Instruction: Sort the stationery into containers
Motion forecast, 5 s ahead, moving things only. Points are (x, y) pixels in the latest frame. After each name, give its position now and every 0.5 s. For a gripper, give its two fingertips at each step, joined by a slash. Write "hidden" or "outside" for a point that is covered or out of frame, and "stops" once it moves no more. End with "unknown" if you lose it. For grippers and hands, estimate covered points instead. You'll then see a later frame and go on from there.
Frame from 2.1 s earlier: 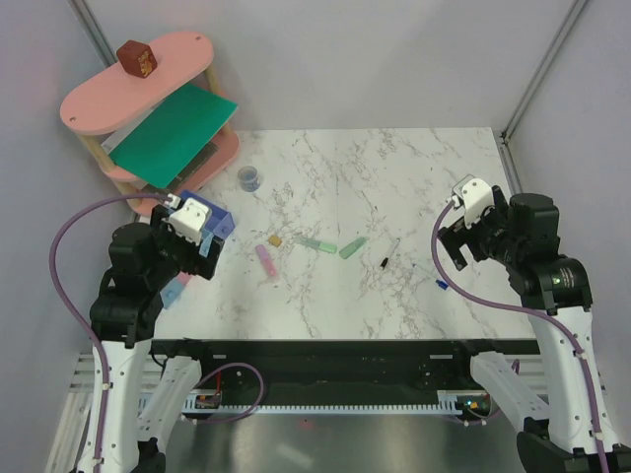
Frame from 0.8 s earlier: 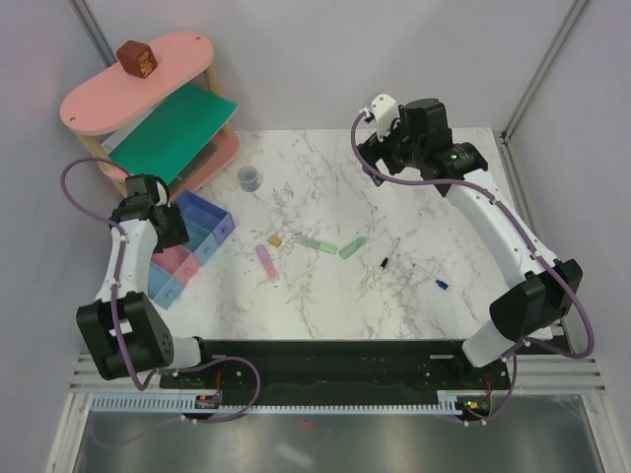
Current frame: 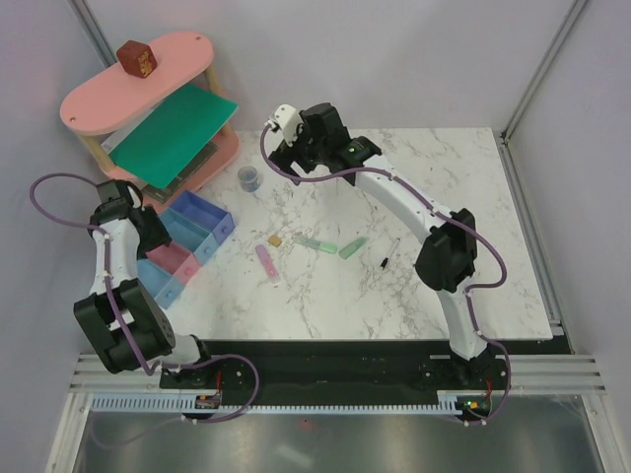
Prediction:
four-bin blue and pink organizer: (183, 250) (183, 250) (183, 250) (182, 249) (181, 247) (182, 245) (189, 244) (201, 242) (210, 242) (215, 242) (218, 239)
robot's left gripper: (145, 256)/(165, 244) (151, 267)/(162, 260) (153, 271)/(161, 267) (154, 271)/(161, 268) (154, 272)/(160, 269) (154, 271)/(159, 268) (160, 265)/(164, 264) (177, 256)/(179, 255) (184, 254)/(186, 254) (189, 254)/(190, 253) (192, 249)/(194, 249)
robot's right gripper: (284, 171)/(302, 144) (243, 183)/(260, 155) (201, 216)/(216, 186) (201, 239)/(213, 211) (193, 245)/(203, 216) (200, 241)/(212, 215) (214, 239)/(227, 214) (219, 246)/(232, 222) (227, 239)/(238, 223) (231, 235)/(239, 225) (236, 229)/(242, 223)

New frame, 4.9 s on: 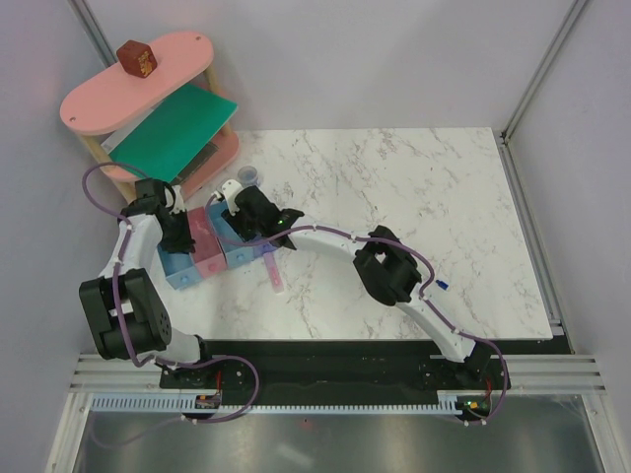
four-bin blue and pink organizer: (217, 239) (222, 238) (230, 224) (239, 207) (266, 195) (300, 186) (332, 178) (331, 183) (332, 186) (336, 192) (337, 196)
robot's left gripper: (192, 250)/(193, 250) (196, 249)/(198, 249) (201, 241)/(203, 241) (211, 219)/(213, 219) (234, 199)/(236, 199) (277, 175)/(279, 176) (308, 181)/(309, 181) (308, 186)/(310, 187) (310, 188)/(312, 188) (315, 190)/(318, 191) (313, 197)/(317, 199)
robot's right gripper: (235, 230)/(241, 223) (241, 227)/(246, 221) (246, 219)/(251, 213) (257, 199)/(262, 193) (283, 185)/(288, 180) (326, 166)/(332, 161) (355, 173)/(361, 169) (354, 179)/(359, 175) (354, 183)/(360, 179) (352, 190)/(370, 175) (352, 195)/(368, 179)

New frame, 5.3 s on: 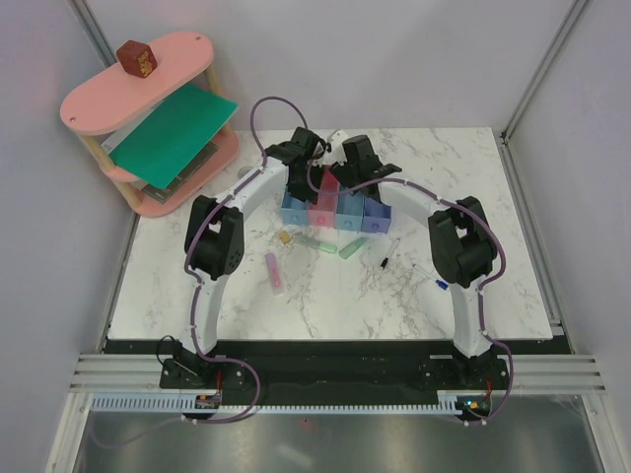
small clear round jar: (249, 178) (249, 178) (249, 178) (249, 178) hidden (249, 178) (249, 178) (249, 178) (249, 178) (251, 182) (262, 177)
robot's left gripper: (309, 201)/(318, 204) (309, 201)/(321, 204) (307, 191)/(319, 194) (317, 202)/(328, 209) (288, 187)/(300, 192) (257, 183)/(269, 188) (247, 174)/(267, 183) (235, 167)/(259, 178) (240, 176)/(262, 188) (245, 178)/(260, 186) (248, 178)/(264, 187)
robot's right gripper: (351, 181)/(368, 166) (343, 167)/(360, 152) (345, 156)/(362, 141) (367, 148)/(389, 134) (389, 145)/(416, 129) (412, 151)/(442, 134) (414, 156)/(444, 138) stops

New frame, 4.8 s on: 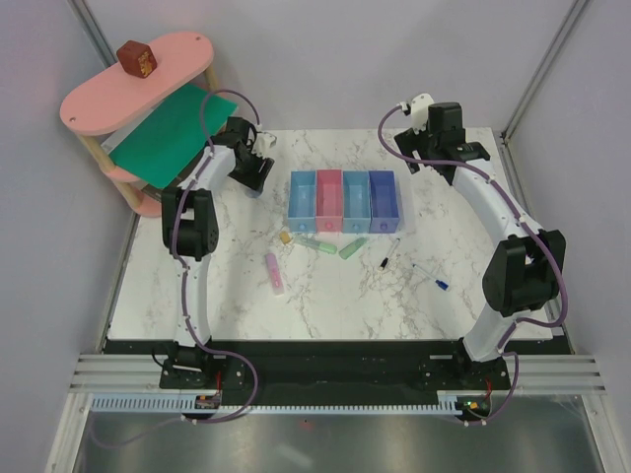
small clear round jar: (252, 184) (275, 168) hidden hidden hidden hidden hidden hidden hidden hidden (329, 184)
robot's left gripper: (245, 182)/(261, 190) (267, 163)/(283, 174) (328, 168)/(340, 182) (323, 177)/(336, 190) (322, 177)/(335, 191) (321, 175)/(338, 193) (305, 184)/(323, 204) (287, 226)/(300, 248) (279, 220)/(291, 241) (285, 229)/(290, 239) (287, 236)/(288, 237)
robot's right gripper: (414, 158)/(445, 141) (420, 156)/(452, 139) (439, 162)/(473, 148) (446, 164)/(480, 150) (445, 163)/(479, 150) (445, 163)/(480, 149) (440, 180)/(472, 162) (439, 217)/(466, 193) (439, 231)/(465, 206) (433, 230)/(458, 205) (431, 231)/(455, 206)

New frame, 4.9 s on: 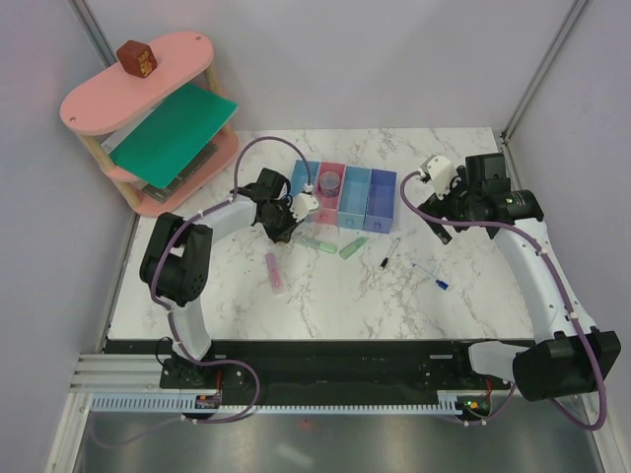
small yellow eraser: (285, 237) hidden hidden hidden (354, 207) hidden hidden hidden hidden hidden hidden
robot's left gripper: (287, 237)/(288, 238) (320, 176)/(321, 177) (357, 190)/(357, 191) (348, 181)/(358, 197) (315, 185)/(328, 204) (287, 208)/(298, 227) (268, 194)/(283, 210) (269, 165)/(286, 179) (275, 174)/(290, 189) (274, 187)/(288, 201) (274, 183)/(289, 198)
robot's right gripper: (433, 230)/(458, 205) (428, 232)/(453, 207) (436, 225)/(465, 203) (420, 227)/(447, 208) (406, 235)/(430, 216) (385, 242)/(405, 221) (368, 266)/(376, 239) (362, 260)/(362, 232) (363, 260)/(361, 236) (361, 259)/(359, 244) (359, 267)/(356, 247)

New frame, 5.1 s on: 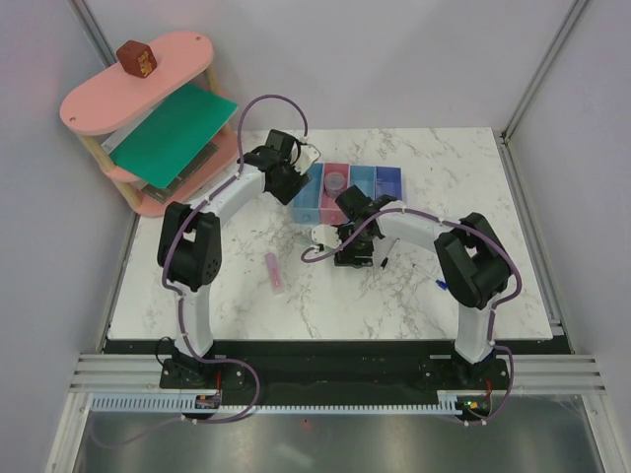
pink highlighter: (274, 273) (274, 273) (274, 273) (274, 273) (274, 273) (274, 273) (274, 273) (274, 273) (274, 273) (283, 243) (286, 183)
robot's left gripper: (274, 184)/(289, 198) (266, 180)/(282, 195) (258, 198)/(274, 213) (273, 226)/(285, 243) (267, 241)/(281, 256) (263, 256)/(278, 270) (264, 267)/(280, 280) (267, 272)/(282, 282) (272, 276)/(273, 276) (280, 249)/(281, 251) (286, 178)/(289, 180)
robot's right gripper: (356, 268)/(353, 248) (344, 265)/(342, 259) (350, 245)/(350, 238) (362, 172)/(365, 167) (357, 165)/(360, 160) (362, 174)/(367, 166) (364, 174)/(377, 157) (366, 164)/(381, 144) (369, 186)/(383, 165) (364, 236)/(371, 214) (357, 265)/(362, 243)

